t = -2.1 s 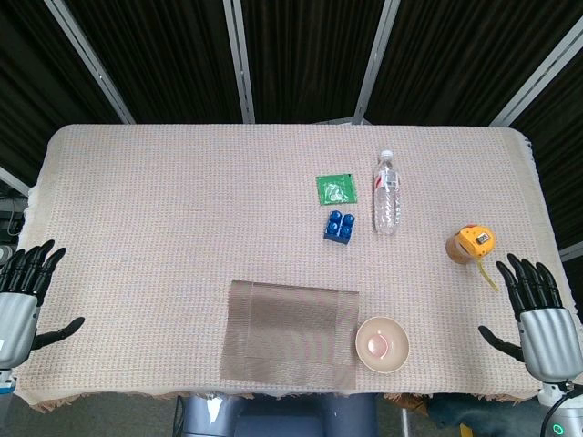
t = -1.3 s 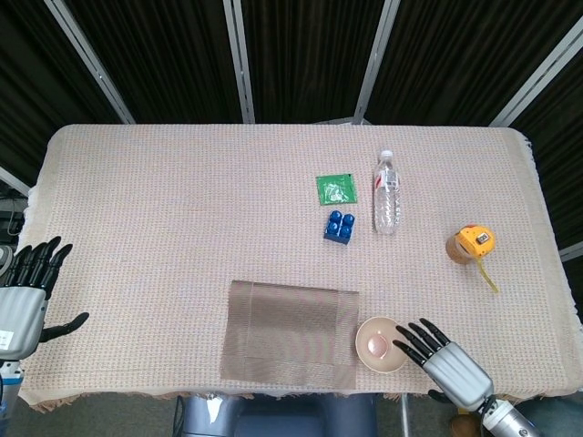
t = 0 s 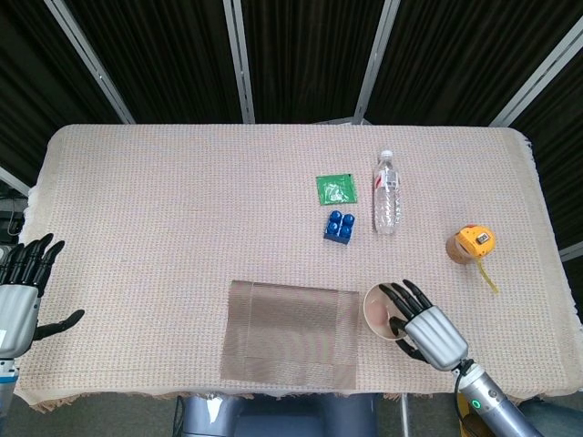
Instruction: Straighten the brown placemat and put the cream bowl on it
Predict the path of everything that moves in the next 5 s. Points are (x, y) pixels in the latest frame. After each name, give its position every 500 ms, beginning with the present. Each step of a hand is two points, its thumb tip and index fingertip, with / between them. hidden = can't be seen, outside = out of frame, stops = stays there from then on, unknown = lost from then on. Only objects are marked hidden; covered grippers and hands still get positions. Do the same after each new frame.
cream bowl: (389, 311) (420, 256) (424, 250) (424, 256) stops
left robot hand: (83, 312)/(63, 242) (81, 311)/(61, 242) (84, 313)/(64, 243) (94, 318)/(79, 251) (154, 348)/(168, 295) (207, 369)/(228, 351) (216, 379)/(235, 364) (224, 378)/(240, 365) (228, 376)/(241, 366) (234, 366)/(244, 356) (244, 310)/(248, 299)
right robot hand: (398, 340)/(392, 322) (424, 283)/(421, 265) (430, 281)/(427, 255) (442, 304)/(440, 242) (469, 316)/(486, 252) (477, 311)/(498, 246) (479, 310)/(502, 245) (482, 310)/(507, 243) stops

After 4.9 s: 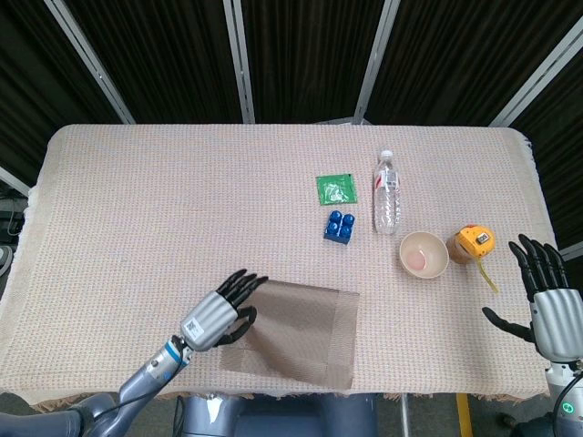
brown placemat: (291, 331) (288, 300) (253, 274) stops
left robot hand: (249, 322)/(253, 311) (212, 229)/(214, 221) (161, 221)/(161, 208) (123, 267)/(99, 202) (91, 293)/(67, 224) (91, 293)/(68, 223) (94, 294)/(72, 224) (94, 294)/(73, 224) (97, 295)/(77, 225) (100, 297)/(82, 227) (103, 298)/(86, 229)
right robot hand: (484, 310)/(510, 243) (480, 310)/(504, 244) (477, 311)/(500, 245) (446, 339)/(442, 277) (394, 351)/(360, 308) (355, 329)/(321, 290) (343, 334)/(308, 297) (338, 333)/(304, 294) (329, 323)/(300, 285) (326, 318)/(315, 300) (332, 320)/(322, 304)

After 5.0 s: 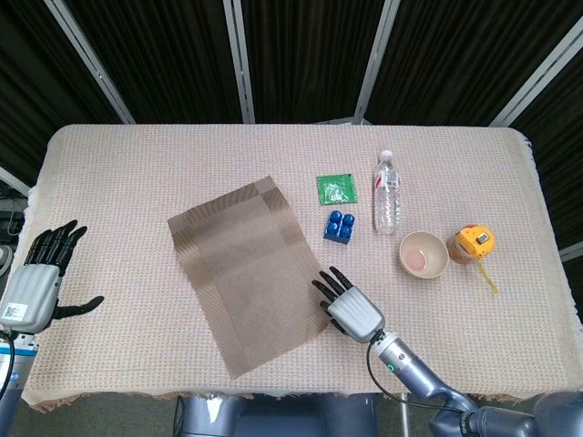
brown placemat: (256, 276) (291, 300) (332, 300) (332, 291) stops
blue toy block: (339, 228) (339, 228) (343, 222) (343, 217) stops
left robot hand: (103, 298)/(86, 229) (108, 306)/(94, 236) (113, 312)/(102, 243) (112, 313)/(103, 244) (129, 317)/(132, 251) (189, 320)/(203, 287) (218, 323)/(237, 298) (228, 322)/(245, 299) (236, 323)/(251, 307) (243, 320)/(253, 309) (244, 320)/(252, 310)
right robot hand: (332, 320)/(322, 304) (380, 340)/(371, 328) (404, 282)/(390, 264) (403, 260)/(389, 246) (455, 292)/(452, 235) (471, 307)/(488, 244) (479, 307)/(504, 242) (484, 305)/(511, 240) stops

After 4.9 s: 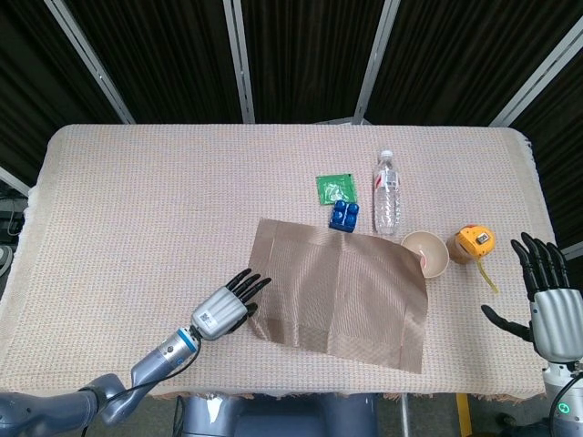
cream bowl: (424, 255) (424, 255) (424, 255) (424, 255) (424, 255) (424, 255) (424, 255) (424, 254) (423, 251) (408, 254) (362, 283)
brown placemat: (335, 293) (322, 300) (296, 309) (293, 311) stops
left robot hand: (248, 317)/(256, 307) (228, 331)/(235, 321) (203, 346)/(210, 337) (188, 362)/(210, 326) (165, 353)/(186, 296) (129, 311)/(122, 244) (107, 296)/(91, 228) (108, 295)/(92, 227) (110, 294)/(94, 226) (112, 297)/(97, 228) (115, 300)/(102, 231)
right robot hand: (482, 307)/(512, 241) (484, 308)/(514, 241) (482, 308)/(512, 242) (482, 308)/(512, 242) (478, 309)/(504, 243) (461, 311)/(471, 246) (434, 308)/(427, 248) (427, 294)/(420, 249) (424, 277)/(424, 258) (414, 281)/(410, 260) (380, 309)/(368, 288)

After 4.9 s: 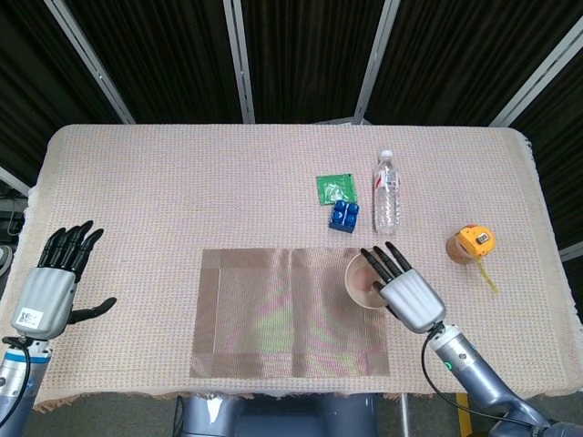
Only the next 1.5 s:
cream bowl: (370, 280) (331, 295) (300, 305) (299, 300)
right robot hand: (388, 307)/(376, 286) (347, 315)/(335, 298) (317, 323)/(302, 303) (330, 325)/(298, 289)

